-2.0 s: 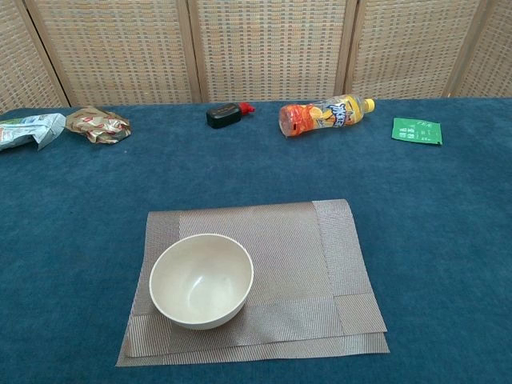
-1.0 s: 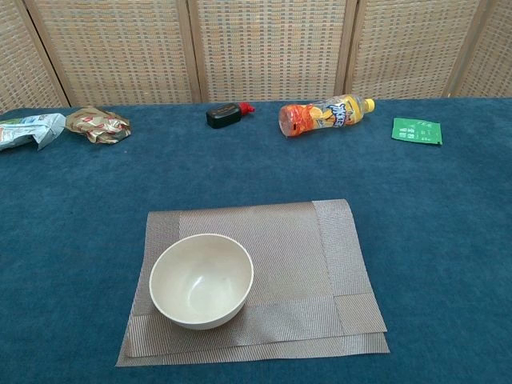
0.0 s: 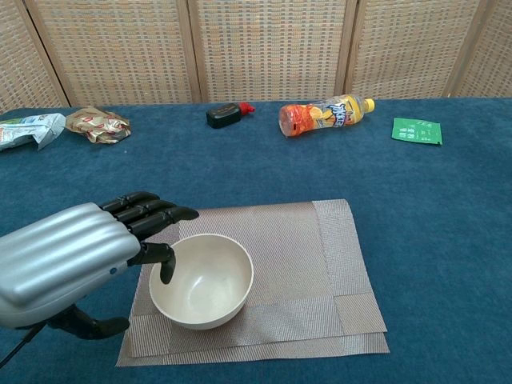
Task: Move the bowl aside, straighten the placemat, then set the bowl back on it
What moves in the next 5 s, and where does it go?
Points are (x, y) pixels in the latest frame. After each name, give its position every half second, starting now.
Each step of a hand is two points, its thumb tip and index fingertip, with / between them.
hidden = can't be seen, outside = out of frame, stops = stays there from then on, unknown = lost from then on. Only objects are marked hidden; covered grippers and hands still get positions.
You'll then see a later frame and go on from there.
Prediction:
cream bowl: (202, 282) (203, 274) (174, 232) (87, 176) (18, 178) (4, 207) (6, 214) stops
left robot hand: (126, 323)/(166, 281) (162, 316)/(176, 296) (143, 273)/(141, 265) (63, 219)/(56, 210) (8, 202)/(0, 193) outside outside (48, 289)/(86, 233) (88, 337)/(127, 289) (106, 368)/(141, 333) (121, 355)/(142, 331)

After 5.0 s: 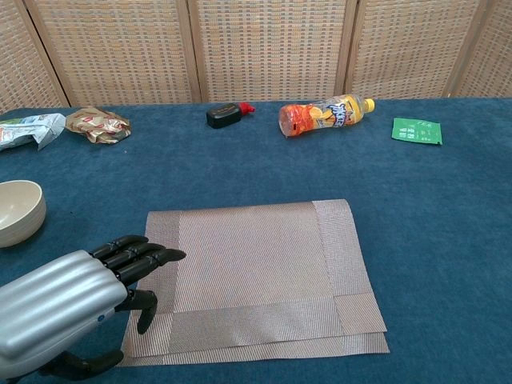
grey woven placemat: (253, 285) (253, 284) (253, 284) (256, 282) (256, 281) (253, 283) (245, 262) (236, 220) (238, 243) (238, 248) (238, 248)
left robot hand: (121, 355)/(142, 331) (123, 359)/(142, 336) (123, 358)/(141, 336) (135, 347)/(147, 333) (142, 330)/(145, 323) (138, 265)/(140, 258) (124, 149)/(125, 141) (114, 100)/(116, 94) (106, 114)/(125, 50) outside outside

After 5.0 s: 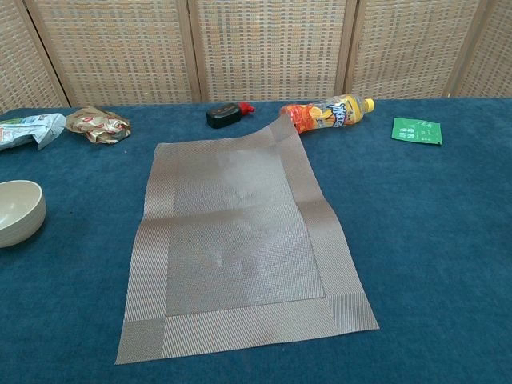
grey woven placemat: (238, 248) (238, 248) (238, 248) (238, 248) (238, 248) (238, 247) (237, 242) (236, 238) (235, 237) (234, 236) (251, 246)
right robot hand: outside (500, 277)/(432, 138) (394, 328)/(336, 200) (363, 346)/(312, 224) (363, 339)/(319, 226) (359, 339)/(319, 234) (351, 318)/(318, 234) (352, 303)/(322, 248) (349, 292)/(344, 272) (350, 283)/(350, 275) (383, 279)/(381, 270)

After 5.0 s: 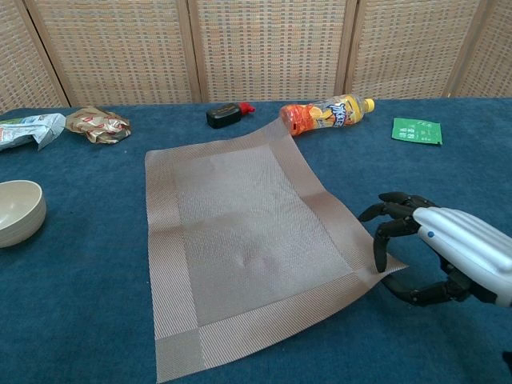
grey woven placemat: (251, 246) (306, 263) (379, 253) (394, 241) (390, 250) stops
left robot hand: outside outside outside outside outside outside (98, 191)/(144, 117) (137, 212)/(183, 145) (179, 235)/(225, 177) (201, 232)/(235, 194) (217, 218)/(239, 196)
right robot hand: (383, 279)/(381, 270) (467, 269)/(462, 259) outside outside outside outside outside outside outside outside outside

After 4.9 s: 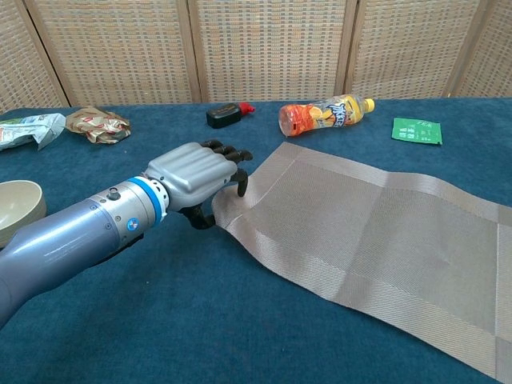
grey woven placemat: (391, 250) (391, 250) (389, 250) (368, 252) (333, 266) (317, 285) (318, 294) (318, 298) stops
left robot hand: (216, 219)/(241, 194) (219, 214)/(230, 200) (212, 211)/(218, 201) (183, 213)/(188, 203) (147, 254)/(154, 242) (134, 313)/(139, 303) (136, 340)/(139, 331) (161, 349)/(227, 299) (111, 301)/(197, 202) (31, 244)/(72, 162) outside

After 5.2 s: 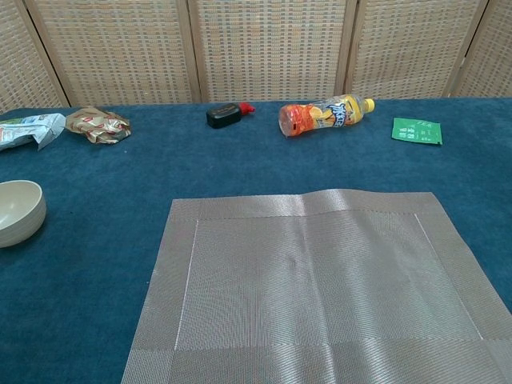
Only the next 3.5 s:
cream bowl: (6, 214) (10, 211) (19, 201) (46, 183) (153, 170) (281, 224) (311, 255) (304, 258)
left robot hand: outside outside (1, 225)/(1, 215) (21, 217)/(23, 207) (128, 206)/(128, 198) (241, 259)/(249, 249) (273, 286)/(300, 260) (210, 247)/(267, 163)

